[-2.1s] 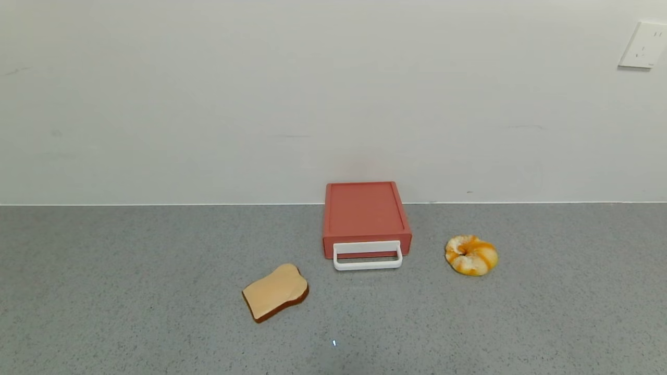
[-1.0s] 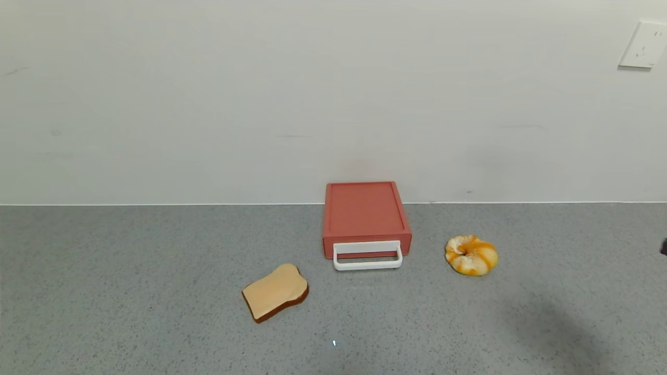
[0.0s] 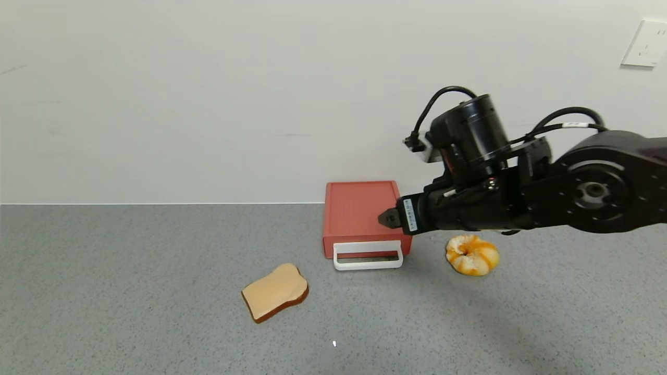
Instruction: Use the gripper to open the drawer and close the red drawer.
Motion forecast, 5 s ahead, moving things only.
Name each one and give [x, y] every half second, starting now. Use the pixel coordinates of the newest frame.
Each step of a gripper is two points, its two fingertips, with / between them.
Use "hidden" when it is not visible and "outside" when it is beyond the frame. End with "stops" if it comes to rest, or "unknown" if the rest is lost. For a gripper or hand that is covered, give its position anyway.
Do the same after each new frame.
red drawer with white handle: [367, 224] [367, 224] [367, 224] [367, 224] [367, 224] [367, 226] [367, 228] [368, 239] [369, 249] [370, 255] [371, 262]
robot's right gripper: [383, 220]/[432, 209] [355, 245]/[403, 238] [346, 252]/[393, 245] [344, 250]/[389, 246] [348, 252]/[391, 249] [348, 255]/[391, 252] [347, 263]/[390, 259] [347, 277]/[392, 273] [347, 291]/[395, 286] [345, 299]/[394, 294] [349, 306]/[399, 302]

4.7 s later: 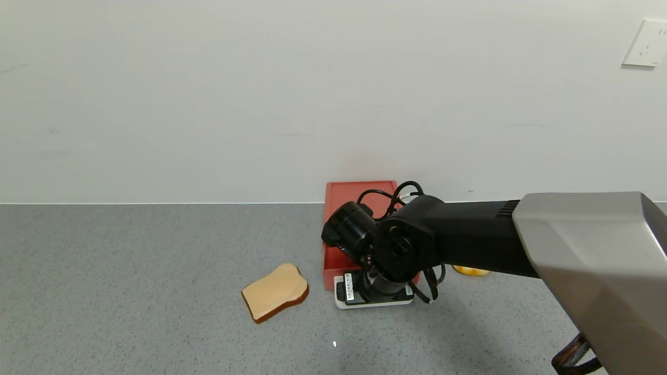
red drawer with white handle: [370, 256] [372, 265] [372, 274] stops
robot's right gripper: [346, 302]/[396, 297] [349, 310]/[400, 306] [346, 322]/[400, 317] [343, 330]/[399, 325] [342, 332]/[399, 326] [345, 316]/[403, 312] [361, 278]/[419, 270] [417, 231]/[463, 225] [476, 213]/[513, 210] [516, 195]/[544, 194] [525, 198]/[552, 196]

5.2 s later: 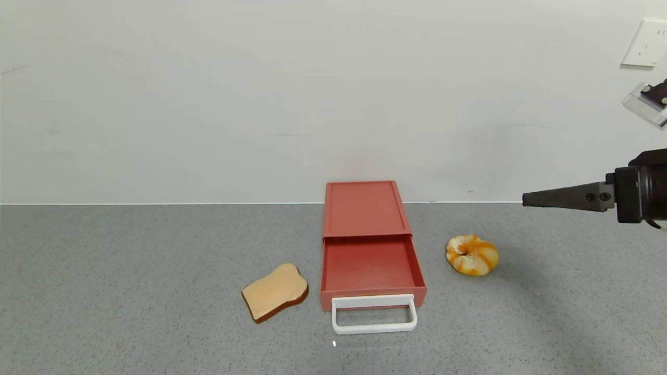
robot's right gripper: [525, 198]/[552, 196] [525, 197]/[552, 196] [513, 200]/[543, 197] [468, 230]/[517, 225] [413, 272]/[473, 259] [378, 300]/[439, 288] [366, 313]/[424, 304] [357, 313]/[413, 304] [353, 310]/[407, 302] [350, 306]/[403, 299] [349, 299]/[400, 293]

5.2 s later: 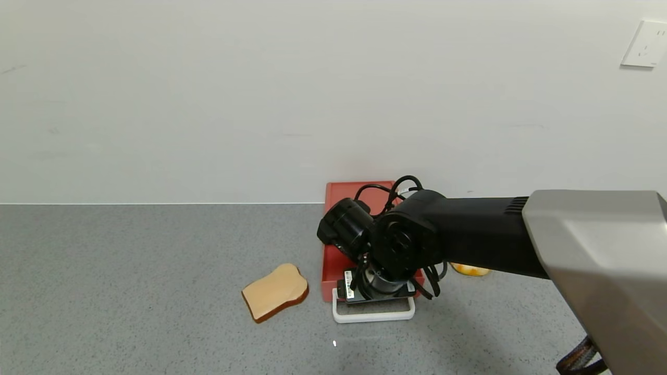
red drawer with white handle: [371, 268] [370, 251] [369, 239] [368, 230] [367, 225] stops
robot's right gripper: [349, 295]/[400, 289] [346, 280]/[394, 274] [345, 266]/[390, 260] [345, 256]/[388, 251] [344, 249]/[386, 245] [346, 246]/[389, 240] [364, 211]/[414, 202] [465, 175]/[520, 162] [632, 189]/outside outside outside

